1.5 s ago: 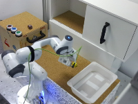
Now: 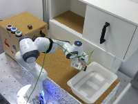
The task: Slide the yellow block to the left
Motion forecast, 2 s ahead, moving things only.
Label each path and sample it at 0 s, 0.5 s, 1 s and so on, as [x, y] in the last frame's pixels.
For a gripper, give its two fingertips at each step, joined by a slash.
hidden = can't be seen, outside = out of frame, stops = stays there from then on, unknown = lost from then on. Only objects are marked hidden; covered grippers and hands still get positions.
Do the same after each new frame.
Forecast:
gripper: [82, 64]/[76, 62] [79, 64]/[78, 64] [77, 64]/[77, 64] [76, 62]/[76, 62] [73, 60]/[73, 60]

